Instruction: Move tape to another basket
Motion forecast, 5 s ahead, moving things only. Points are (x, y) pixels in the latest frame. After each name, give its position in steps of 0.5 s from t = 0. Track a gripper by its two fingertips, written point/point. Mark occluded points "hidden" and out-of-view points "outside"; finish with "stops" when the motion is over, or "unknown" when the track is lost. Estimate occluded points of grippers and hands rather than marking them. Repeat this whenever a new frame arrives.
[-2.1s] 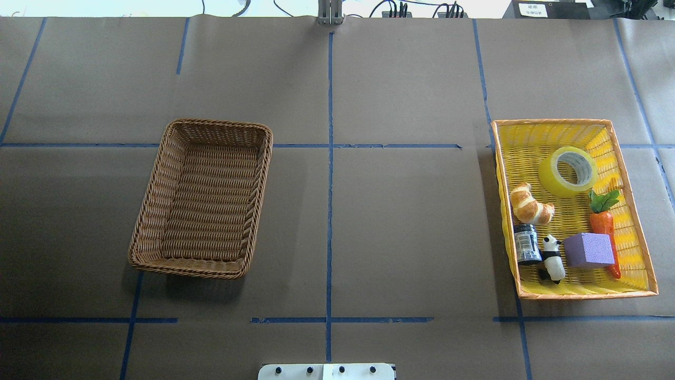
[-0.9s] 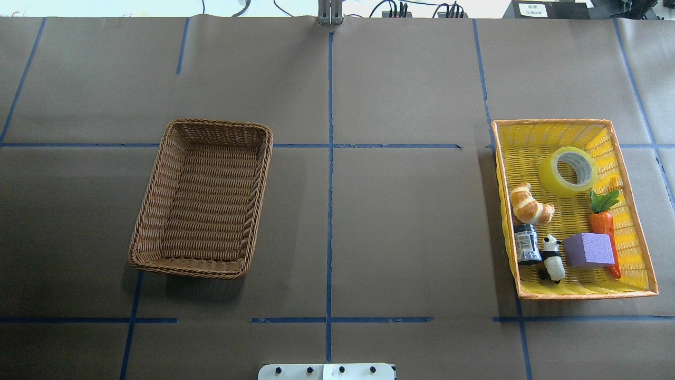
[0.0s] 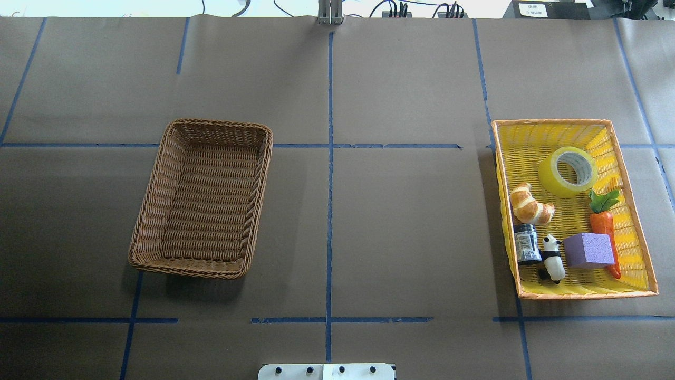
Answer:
yellow tape roll: (567, 171) (567, 171) (567, 171) (567, 171) (567, 171) (567, 171) (566, 172) (555, 159) (535, 129) (527, 123) (480, 135)
robot's left gripper: outside outside outside outside outside outside outside outside outside (38, 100)/(73, 84) (174, 98)/(211, 71)
robot's right gripper: outside outside (634, 144)/(669, 139) (576, 151)/(610, 145) (571, 164)/(602, 158) (570, 171)/(598, 165) (580, 172)/(588, 170) (572, 150)/(579, 148) (553, 135)/(561, 136) (546, 135)/(554, 137) (506, 132)/(511, 138)

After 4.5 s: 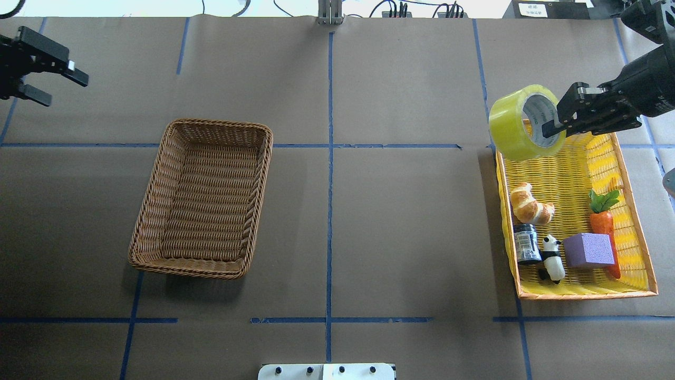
yellow tape roll: (526, 122) (476, 136) (427, 149) (388, 170) (369, 188) (369, 202) (359, 219) (353, 230) (354, 226) (354, 213) (352, 206)
robot's left gripper: (50, 100)/(84, 83) (184, 99)/(221, 71) (282, 115)/(304, 65) (307, 116)/(308, 39) (312, 157)/(307, 71) (327, 195)/(324, 111) (334, 198)/(332, 114) (343, 198)/(341, 122) (346, 185)/(346, 143) (343, 173)/(342, 157) (334, 163)/(333, 159)
robot's right gripper: (544, 134)/(552, 136) (502, 133)/(507, 140) (436, 170)/(438, 179) (382, 199)/(384, 208) (376, 215)/(377, 225) (374, 228)/(375, 238) (364, 249)/(365, 258) (361, 254)/(362, 264) (356, 253)/(358, 263) (355, 235)/(362, 274) (374, 226)/(381, 269)

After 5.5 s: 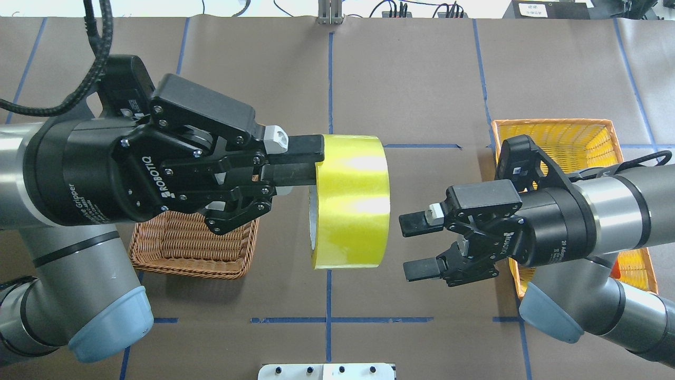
yellow tape roll: (349, 202) (292, 166) (260, 157) (235, 153) (226, 166) (210, 187) (205, 195) stops
robot's left gripper: (317, 150)/(317, 149) (271, 126)/(271, 126) (254, 136)/(254, 136) (238, 136)/(238, 136) (211, 153)/(211, 153) (220, 188)/(220, 188) (220, 189)/(224, 189) (191, 165)/(225, 156) (91, 113)/(135, 117) outside outside
robot's right gripper: (408, 227)/(410, 268) (441, 184)/(440, 227) (470, 132)/(476, 168) (494, 112)/(508, 141) (511, 104)/(525, 132) (514, 104)/(529, 132) (513, 104)/(528, 131) (525, 93)/(538, 121) (586, 60)/(605, 87) (631, 74)/(661, 87) outside

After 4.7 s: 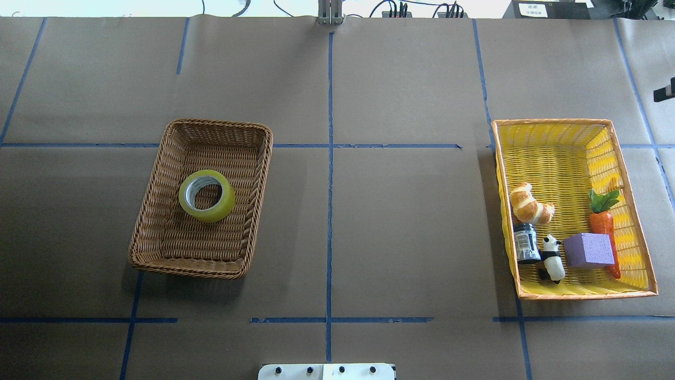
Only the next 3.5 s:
robot's right gripper: (656, 95)/outside outside outside outside outside outside stops

